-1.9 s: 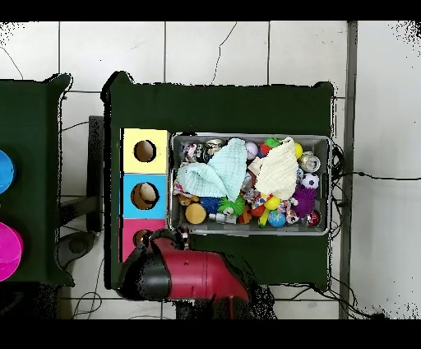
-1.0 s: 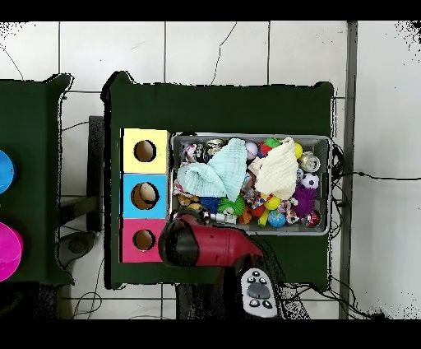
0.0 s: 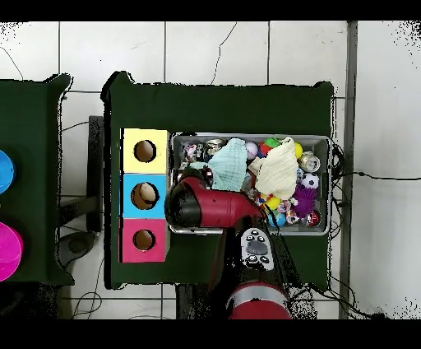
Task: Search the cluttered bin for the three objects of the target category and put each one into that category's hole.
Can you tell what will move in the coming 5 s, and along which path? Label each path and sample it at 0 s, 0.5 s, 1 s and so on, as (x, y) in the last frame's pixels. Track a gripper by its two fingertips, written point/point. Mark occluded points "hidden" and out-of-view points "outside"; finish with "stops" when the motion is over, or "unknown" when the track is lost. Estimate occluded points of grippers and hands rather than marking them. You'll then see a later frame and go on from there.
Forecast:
gripper: (194, 167)/(206, 166) (192, 144)/(205, 143) (188, 132)/(201, 132) (187, 132)/(200, 133) (188, 132)/(200, 132) (188, 132)/(200, 132) (188, 133)/(200, 133) (187, 143)/(199, 143) (186, 149)/(199, 149) (187, 157)/(199, 157) (187, 160)/(199, 160)

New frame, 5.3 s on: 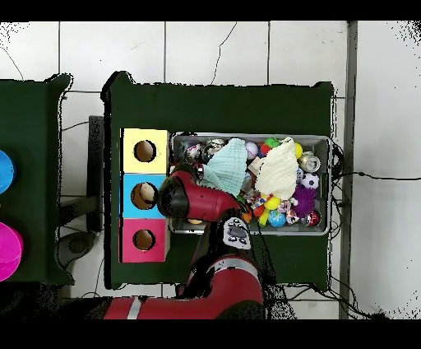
crushed silver and pink can: (192, 154) (191, 153) (190, 152) (190, 152) (190, 151) (191, 150) (191, 149) (190, 150) (190, 153) (189, 158) (188, 165)
gripper: (187, 159)/(199, 160) (184, 157)/(196, 157) (182, 150)/(195, 151) (183, 148)/(195, 149) (185, 144)/(197, 145) (186, 143)/(197, 143) (186, 142)/(197, 143) (187, 143)/(198, 144) (189, 149)/(201, 150) (191, 149)/(203, 151) (196, 151)/(208, 153)

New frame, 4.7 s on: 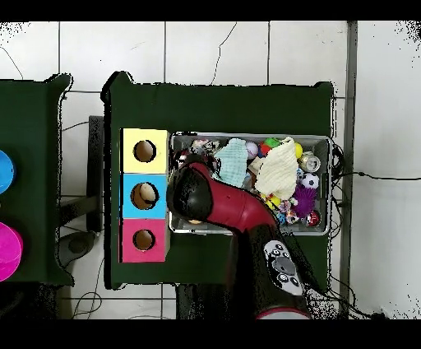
crushed silver and pink can: (189, 161) (188, 167) (181, 175) (164, 186) (142, 199) (129, 217) (130, 221) (132, 219) (135, 217) (137, 211) (139, 205)
gripper: (194, 149)/(206, 151) (195, 156)/(207, 159) (181, 164)/(191, 166) (163, 171)/(171, 173) (142, 189)/(151, 190) (133, 206)/(139, 206) (135, 209)/(141, 209) (138, 209)/(144, 209) (140, 208)/(144, 208) (144, 201)/(145, 201) (147, 197)/(147, 197)

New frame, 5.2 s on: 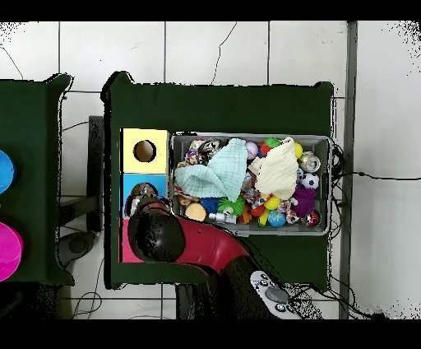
crushed silver and pink can: (140, 202) (142, 198) (144, 196) stops
gripper: (147, 195)/(147, 195) (151, 187)/(151, 187) (160, 184)/(166, 184) (170, 178)/(185, 178) (186, 175)/(201, 175) (208, 185)/(222, 184) (227, 194)/(240, 193) (239, 206)/(252, 204) (245, 209)/(257, 207) (247, 203)/(259, 198) (248, 190)/(259, 185)

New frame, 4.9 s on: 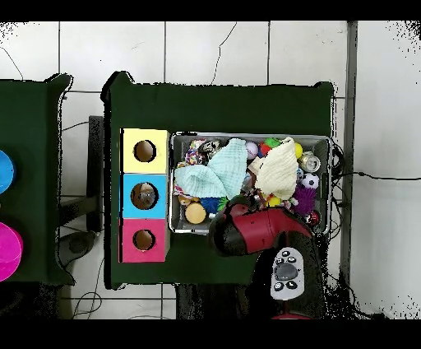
gripper: (248, 193)/(259, 188) (248, 186)/(258, 181) (242, 190)/(252, 184) (242, 191)/(252, 185) (240, 184)/(250, 178) (238, 176)/(248, 170) (239, 177)/(250, 171) (238, 177)/(248, 171) (239, 177)/(248, 170) (241, 175)/(247, 171) (247, 172)/(247, 172)

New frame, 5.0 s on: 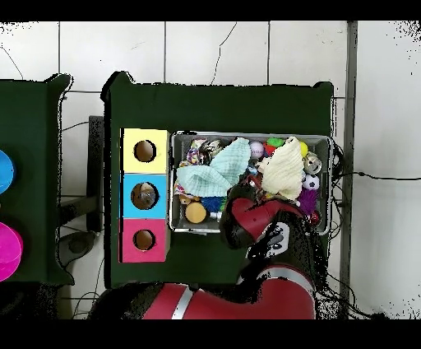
crushed blue and silver can: (251, 176) (251, 176) (256, 176) (257, 175) (258, 175) (259, 176) (251, 176) (226, 180) (197, 188) (175, 198) (155, 208)
gripper: (247, 172)/(247, 172) (246, 173)/(251, 169) (256, 175)/(266, 169) (258, 172)/(264, 169) (258, 172)/(265, 168) (258, 175)/(266, 172) (251, 176)/(259, 174) (226, 176)/(234, 175) (194, 186)/(203, 185) (172, 196)/(181, 195) (154, 209)/(163, 206)

